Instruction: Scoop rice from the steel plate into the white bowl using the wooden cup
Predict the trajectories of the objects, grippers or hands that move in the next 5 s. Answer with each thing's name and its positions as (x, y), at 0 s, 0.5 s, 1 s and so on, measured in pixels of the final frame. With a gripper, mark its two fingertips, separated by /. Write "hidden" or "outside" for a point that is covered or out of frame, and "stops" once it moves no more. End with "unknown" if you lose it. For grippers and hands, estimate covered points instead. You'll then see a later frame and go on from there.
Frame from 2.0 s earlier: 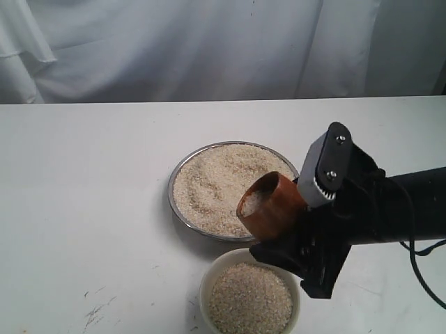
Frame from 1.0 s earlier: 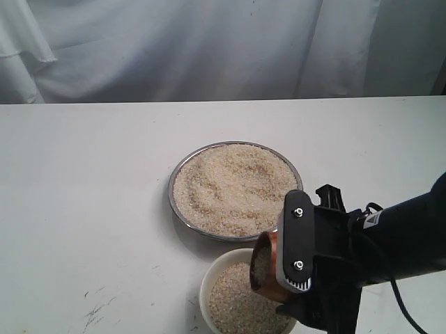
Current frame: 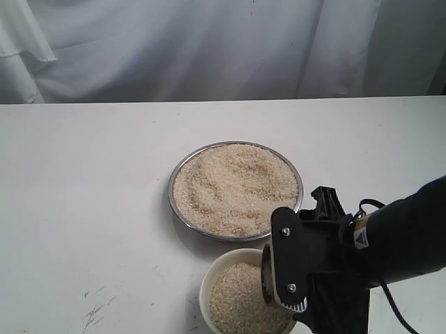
wooden cup: (289, 276) (295, 275) (296, 280) (288, 283) (286, 281) (282, 278) (284, 280) (280, 274) (279, 276) (279, 276) (275, 274)
robot's right gripper: (300, 315)/(293, 248) (308, 313)/(298, 247) (313, 312)/(300, 246) (307, 315)/(290, 250) (312, 317)/(292, 252) (310, 305)/(287, 244) (315, 302)/(287, 243) (311, 293)/(283, 234) (311, 291)/(280, 234) (311, 287)/(276, 232) (305, 276)/(270, 223)

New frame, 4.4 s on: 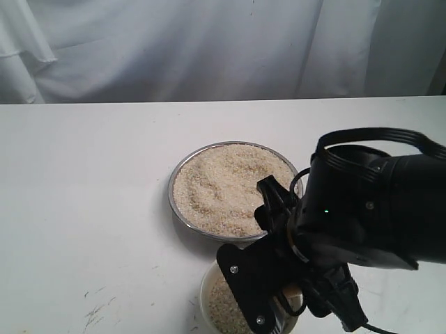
wooden cup: (280, 277) (275, 275) (271, 272) (266, 270) (266, 272) (265, 270) (271, 257) (290, 191) (289, 131) (263, 133) (258, 140)
robot's right gripper: (312, 286)/(278, 231) (309, 279)/(274, 225) (308, 275)/(270, 223) (309, 277)/(268, 227) (312, 278)/(268, 228) (310, 281)/(270, 227) (304, 286)/(279, 225) (305, 229)/(302, 171) (285, 150)/(297, 105) (276, 155)/(275, 115) (281, 158)/(264, 119)

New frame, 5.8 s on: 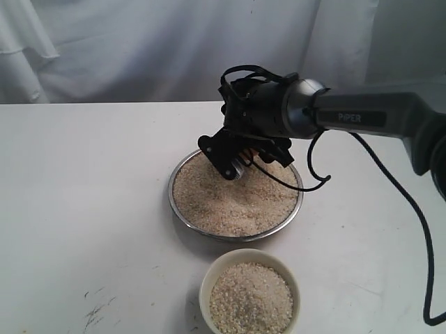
wooden cup: (249, 150) (251, 154) (251, 167) (237, 176) (227, 179) (227, 171) (230, 163) (235, 155) (249, 140) (254, 119) (255, 110)
robot's right gripper: (270, 144)/(245, 114) (274, 140)/(249, 110) (278, 160)/(252, 131) (254, 172)/(228, 144) (245, 186)/(224, 154) (246, 186)/(237, 150) (235, 184)/(236, 149) (235, 179)/(238, 148) (246, 171)/(244, 139) (252, 144)/(247, 106) (247, 152)/(249, 109)

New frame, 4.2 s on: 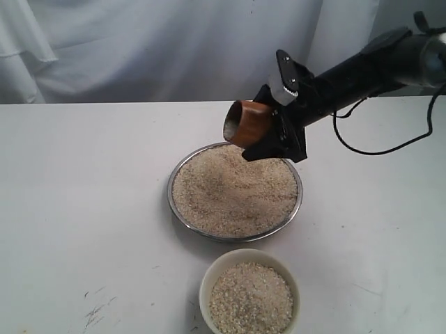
wooden cup: (248, 125) (259, 115) (253, 107) (256, 142) (259, 180) (262, 211) (268, 210) (276, 241) (278, 252) (275, 257) (273, 256)
robot's right gripper: (245, 155)/(242, 120) (253, 153)/(249, 113) (242, 148)/(246, 104) (231, 174)/(241, 128) (253, 217)/(263, 164) (259, 254)/(267, 194) (266, 238)/(274, 179) (279, 275)/(281, 214) (287, 278)/(276, 217) (286, 285)/(265, 226) (288, 271)/(265, 215)

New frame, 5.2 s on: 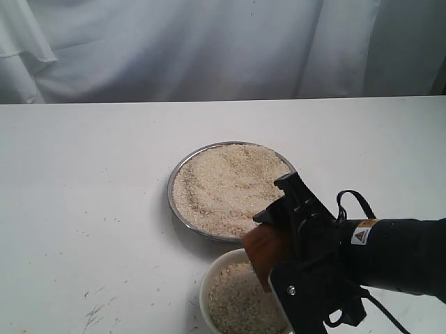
wooden cup: (272, 255) (271, 250) (268, 246) (266, 243) (263, 241) (261, 239) (260, 242) (260, 246) (260, 248) (262, 245) (264, 242)
robot's right gripper: (289, 270)/(263, 216) (291, 262)/(260, 214) (287, 251)/(256, 205) (288, 250)/(254, 206) (285, 237)/(252, 194) (281, 239)/(248, 197) (280, 252)/(245, 210) (281, 260)/(247, 216) (277, 254)/(251, 204) (271, 266)/(260, 206) (267, 268)/(264, 206)

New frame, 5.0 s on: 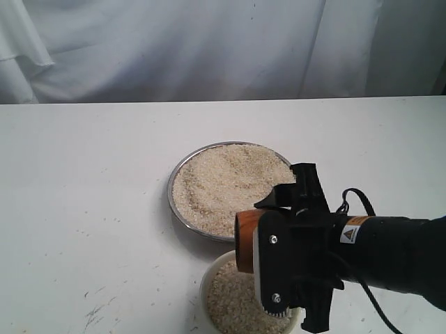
wooden cup: (264, 242) (267, 184) (261, 123) (295, 118) (330, 112) (354, 123) (358, 144) (357, 145) (346, 152) (334, 170) (334, 129)
robot's right gripper: (267, 268)/(264, 206) (255, 211)/(288, 165) (235, 145)/(283, 111) (293, 87)/(348, 61) (313, 106)/(360, 82) (326, 142)/(366, 123) (325, 159)/(358, 139) (331, 162)/(354, 142) (324, 172)/(340, 150) (318, 194)/(326, 169) (314, 157)/(323, 127)

